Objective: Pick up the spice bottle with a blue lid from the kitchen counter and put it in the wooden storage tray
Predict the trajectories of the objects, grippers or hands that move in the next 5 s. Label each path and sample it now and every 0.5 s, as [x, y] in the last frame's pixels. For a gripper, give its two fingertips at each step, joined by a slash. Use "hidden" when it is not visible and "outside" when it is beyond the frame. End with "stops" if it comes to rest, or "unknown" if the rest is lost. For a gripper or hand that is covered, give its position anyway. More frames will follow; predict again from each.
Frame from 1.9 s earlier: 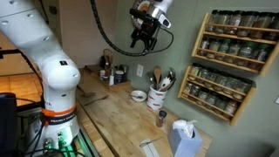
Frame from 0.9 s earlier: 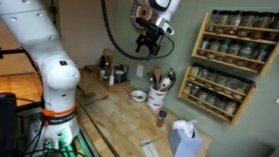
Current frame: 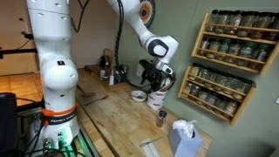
spice bottle with blue lid: [161, 119] [161, 119] [161, 119] [161, 119] [161, 119] [161, 119] [160, 119] [157, 118] [151, 109] [143, 92] [136, 76]
gripper: [149, 94]/[142, 85] [150, 96]/[143, 88] [154, 103]/[146, 95] [161, 111]/[153, 103] [166, 115]/[158, 106] [167, 117]/[159, 108] [165, 120]/[159, 114] [163, 120]/[159, 115] [154, 114]/[149, 110] [152, 94]/[145, 93] [141, 73]/[134, 74]

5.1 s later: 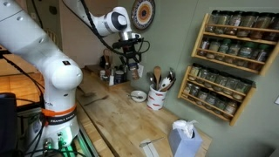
spice bottle with blue lid: [134, 71] [131, 57] [129, 51] [128, 50] [122, 44] [116, 42] [111, 48] [106, 56] [104, 60] [105, 61] [105, 63]
gripper: [138, 69]/[131, 70] [136, 54]/[129, 56] [132, 51]/[126, 52] [132, 51]/[126, 52] [124, 41]/[119, 43] [117, 40]/[113, 42] [113, 45]/[109, 46] [106, 53]/[101, 54] [105, 56]/[101, 57] [105, 58]/[101, 59] [106, 61]/[102, 61]

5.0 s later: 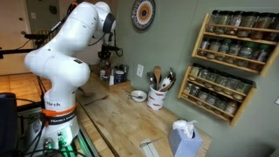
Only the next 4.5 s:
spice bottle with blue lid: [105, 63] [106, 66] [107, 69] [107, 72] stops
gripper: [106, 61]/[102, 61] [107, 64]/[103, 64] [109, 66]/[104, 66] [109, 68]/[104, 69] [108, 70]/[104, 71] [109, 70]/[104, 70] [110, 67]/[102, 68] [108, 64]/[100, 65] [103, 62]/[94, 62] [94, 59]/[84, 55]

